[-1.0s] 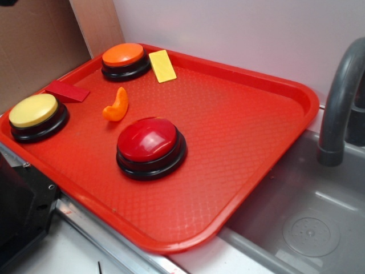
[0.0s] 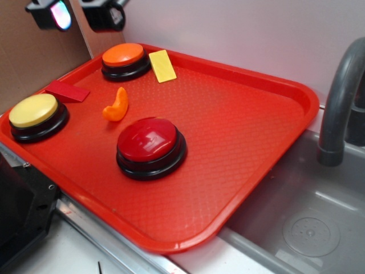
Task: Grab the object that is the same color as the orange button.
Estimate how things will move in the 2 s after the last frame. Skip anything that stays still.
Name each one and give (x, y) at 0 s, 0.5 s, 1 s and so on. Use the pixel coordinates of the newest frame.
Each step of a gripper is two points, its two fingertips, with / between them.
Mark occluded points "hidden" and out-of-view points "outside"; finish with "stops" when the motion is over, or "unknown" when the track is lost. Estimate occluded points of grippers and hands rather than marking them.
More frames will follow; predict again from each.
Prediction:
orange toy fruit slice: (117, 107) (117, 107) (117, 107) (111, 84) (106, 60)
robot's right gripper: (68, 28)/(110, 28) (85, 64)/(126, 63) (98, 106)/(136, 108) (110, 117)/(138, 118) (108, 75)/(126, 75)

